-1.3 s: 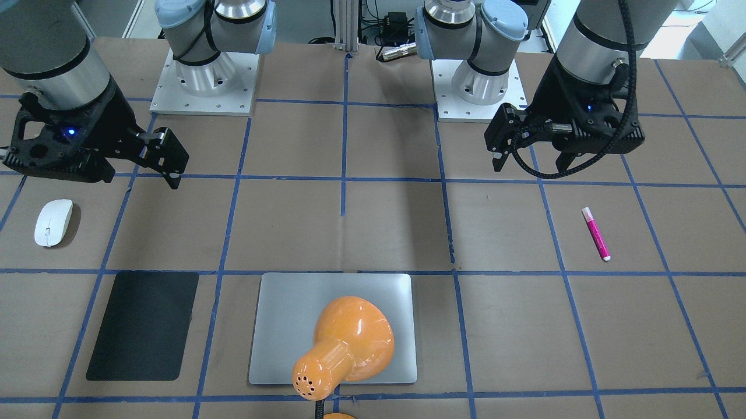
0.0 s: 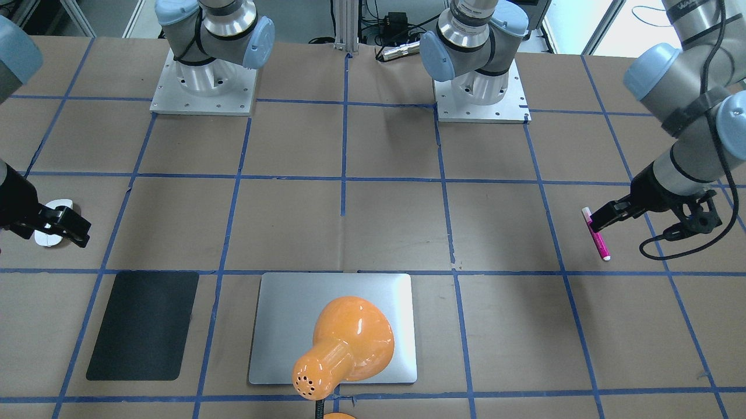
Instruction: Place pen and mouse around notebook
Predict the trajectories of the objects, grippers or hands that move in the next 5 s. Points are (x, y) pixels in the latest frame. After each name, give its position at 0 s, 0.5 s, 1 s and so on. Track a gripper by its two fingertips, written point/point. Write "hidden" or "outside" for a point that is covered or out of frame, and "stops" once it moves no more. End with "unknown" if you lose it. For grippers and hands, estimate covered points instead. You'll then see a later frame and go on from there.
white computer mouse: (54, 222) (54, 222) (54, 222) (54, 222) (60, 245) (70, 283) (97, 302) (125, 321) (142, 331) stops
pink pen: (596, 234) (596, 234) (595, 234) (594, 235) (573, 226) (541, 211) (469, 207) (395, 205) (348, 207) (342, 216) (338, 223)
robot's left gripper: (629, 214)/(593, 227) (621, 229)/(588, 238) (610, 227)/(581, 233) (593, 234)/(586, 235) (587, 229)/(581, 231) (541, 209)/(536, 213) (439, 197)/(437, 203) (369, 195)/(368, 202) (339, 208)/(340, 215) (333, 220)/(335, 227) (337, 221)/(338, 228)
robot's right gripper: (86, 241)/(34, 233) (60, 229)/(14, 228) (70, 217)/(29, 221) (73, 222)/(41, 225) (67, 226)/(39, 228) (89, 274)/(58, 275) (145, 319)/(114, 320) (163, 325)/(133, 326) (162, 320)/(116, 321) (155, 266)/(103, 267) (176, 206)/(120, 205)

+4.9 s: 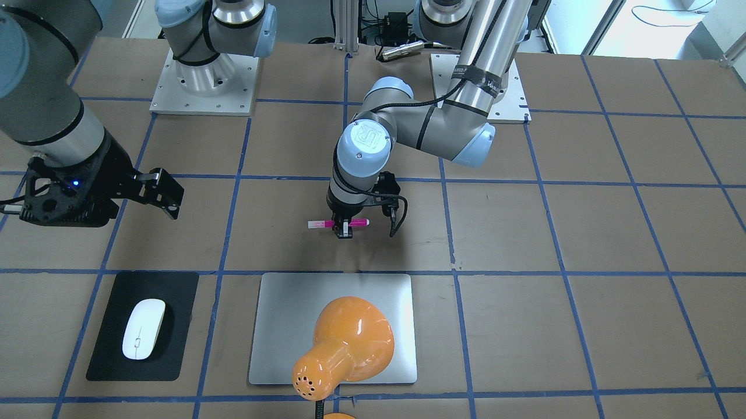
robot's left gripper: (336, 222)/(337, 228) (340, 220)/(340, 228) (346, 215)/(345, 237) (404, 214)/(394, 237) (473, 193)/(446, 211) (509, 171)/(468, 180) (532, 161)/(480, 163) (553, 152)/(496, 149) (546, 159)/(489, 154) (545, 154)/(487, 146) (545, 157)/(487, 148)
robot's right gripper: (174, 213)/(119, 212) (174, 174)/(116, 172) (196, 159)/(137, 156) (198, 156)/(139, 153) stops

